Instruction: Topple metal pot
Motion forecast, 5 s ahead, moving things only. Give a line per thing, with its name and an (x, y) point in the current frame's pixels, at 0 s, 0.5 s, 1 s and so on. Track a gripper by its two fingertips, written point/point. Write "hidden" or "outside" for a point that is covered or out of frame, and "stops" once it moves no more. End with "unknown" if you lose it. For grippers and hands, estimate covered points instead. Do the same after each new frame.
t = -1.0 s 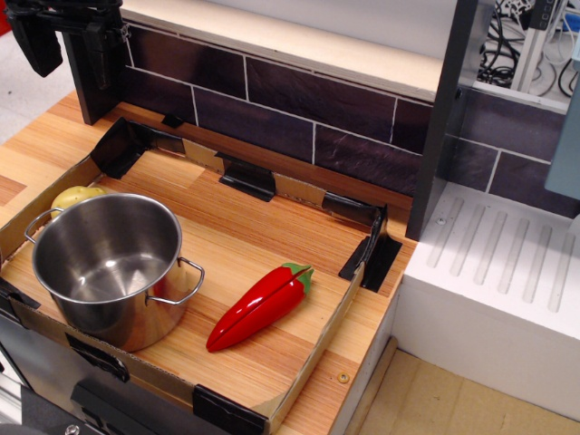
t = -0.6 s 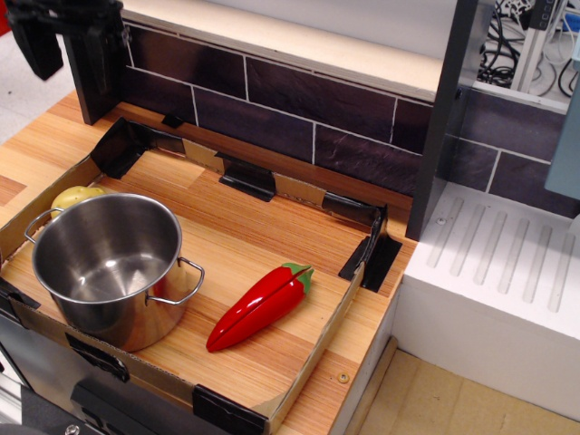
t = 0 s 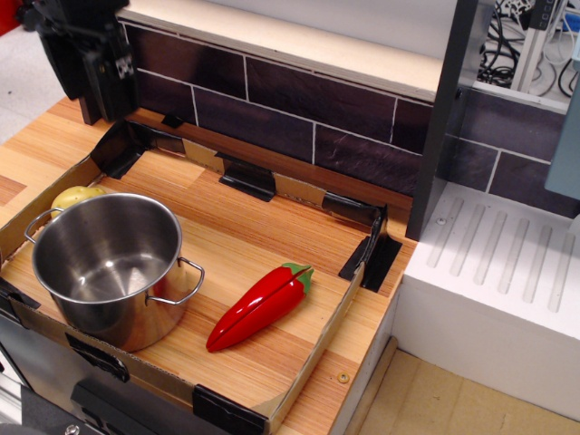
stainless steel pot: (114, 271) (114, 271) (114, 271) (123, 270) (138, 269) (137, 219) (131, 153) (146, 171) (148, 184) (161, 189) (169, 195)
black robot gripper: (75, 97)/(118, 119) (92, 149)/(119, 185) (98, 191)/(112, 237) (105, 200)/(116, 226) (112, 208)/(120, 216) (112, 174)/(120, 181) (110, 132)/(118, 138) (141, 168)/(149, 175) (162, 183)/(171, 190) (138, 148)/(198, 178) (128, 125)/(193, 170)

